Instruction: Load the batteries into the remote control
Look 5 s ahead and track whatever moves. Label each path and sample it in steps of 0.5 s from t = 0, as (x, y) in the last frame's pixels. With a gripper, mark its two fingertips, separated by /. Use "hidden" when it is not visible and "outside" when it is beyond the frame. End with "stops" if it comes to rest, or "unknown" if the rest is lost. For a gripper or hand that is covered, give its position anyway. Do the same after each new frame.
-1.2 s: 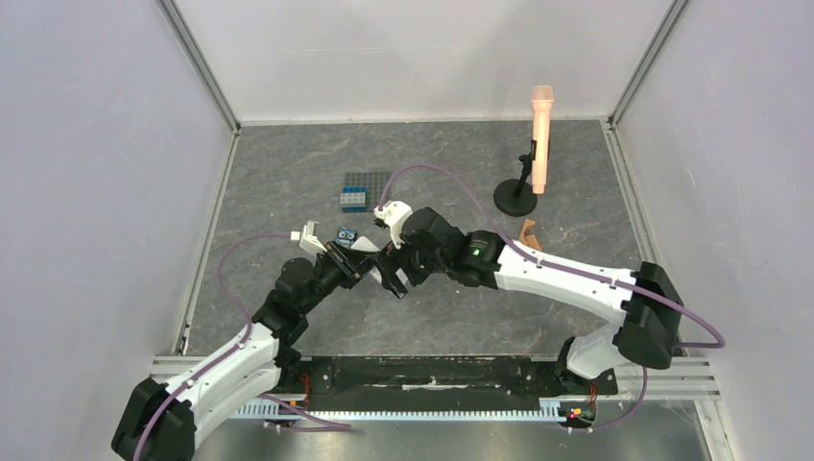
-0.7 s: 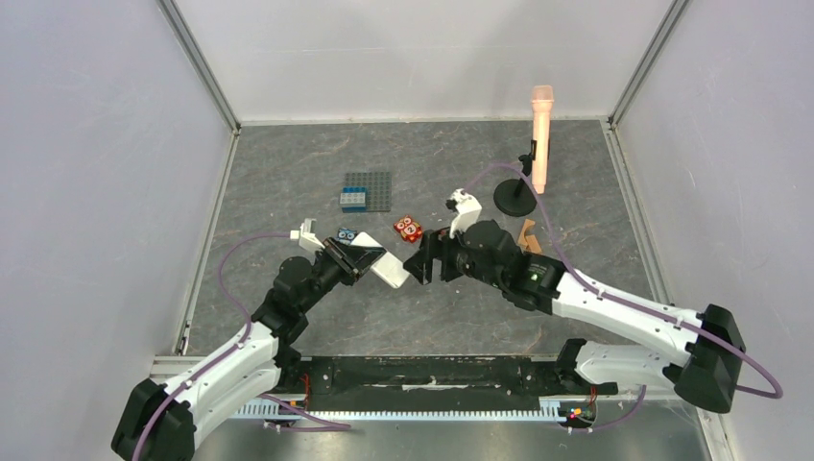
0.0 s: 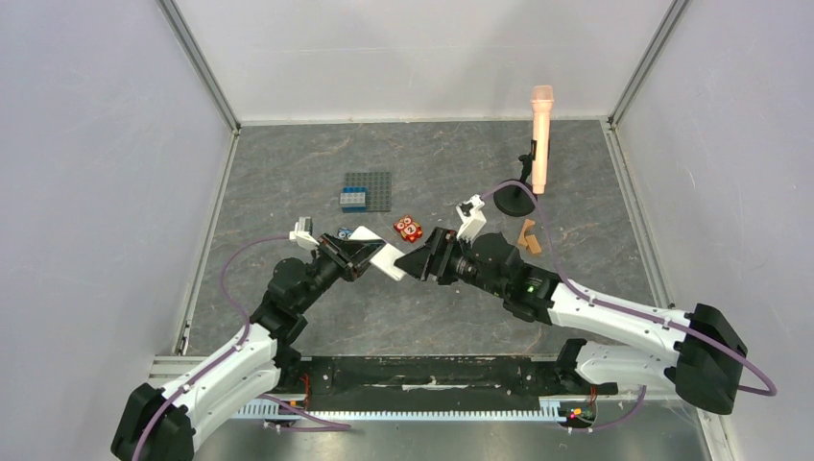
white remote control: (379, 253) (379, 252) (379, 250) (379, 245) (379, 236) (383, 238) (398, 263) (399, 274) (398, 279) (401, 273) (443, 256)
robot's left gripper: (382, 243)/(383, 240) (383, 242)/(382, 239) (382, 239)/(381, 237) (382, 235)/(382, 232) (384, 226)/(383, 224) (389, 227)/(390, 225) (407, 252)/(408, 251) (410, 265)/(410, 265) (410, 272)/(410, 273) (408, 269)/(410, 274) (358, 260)/(378, 256)
robot's right gripper: (397, 261)/(415, 262) (397, 266)/(407, 267) (399, 265)/(404, 265) (397, 260)/(401, 261) (395, 251)/(399, 253) (396, 257)/(400, 259) (395, 270)/(408, 271) (406, 293)/(419, 277) (404, 301)/(406, 294) (405, 293)/(407, 291) (444, 273)/(448, 271)

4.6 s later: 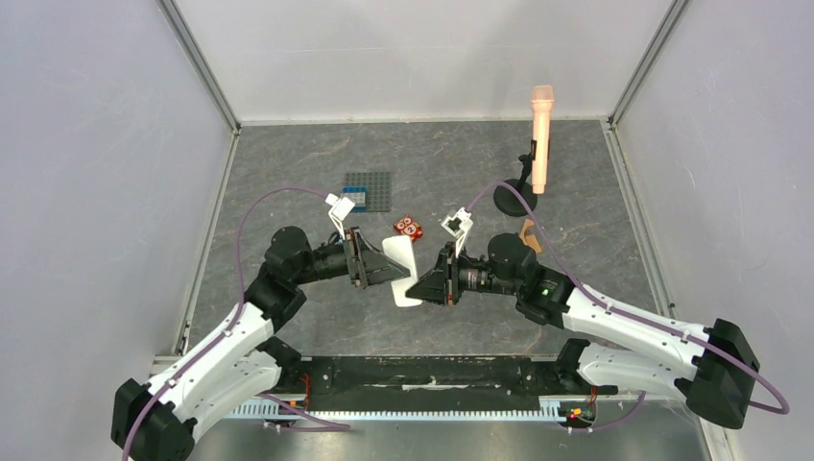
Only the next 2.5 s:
white remote control: (402, 271) (454, 252) hidden hidden hidden (480, 261)
robot's left gripper: (404, 265)/(409, 270) (353, 262)/(373, 258) (348, 271)/(369, 264) (347, 273)/(370, 266) (327, 278)/(352, 268) (291, 283)/(315, 277)
robot's right gripper: (408, 291)/(410, 288) (457, 270)/(461, 269) (496, 272)/(500, 270) (488, 273)/(498, 269) (467, 268)/(485, 262) (541, 226)/(582, 224)

